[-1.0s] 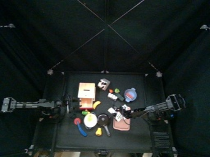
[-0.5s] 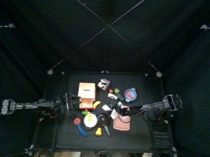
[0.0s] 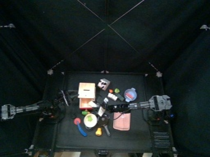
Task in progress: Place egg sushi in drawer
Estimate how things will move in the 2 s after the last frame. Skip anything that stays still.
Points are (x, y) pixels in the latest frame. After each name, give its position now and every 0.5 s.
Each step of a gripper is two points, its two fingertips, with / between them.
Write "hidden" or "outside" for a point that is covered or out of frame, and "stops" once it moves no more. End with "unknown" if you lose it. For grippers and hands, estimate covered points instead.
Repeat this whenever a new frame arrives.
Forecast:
egg sushi: (93, 104) (89, 103) (87, 102) (87, 103) (88, 105)
robot's right gripper: (92, 108)/(95, 103) (85, 105)/(88, 100) stops

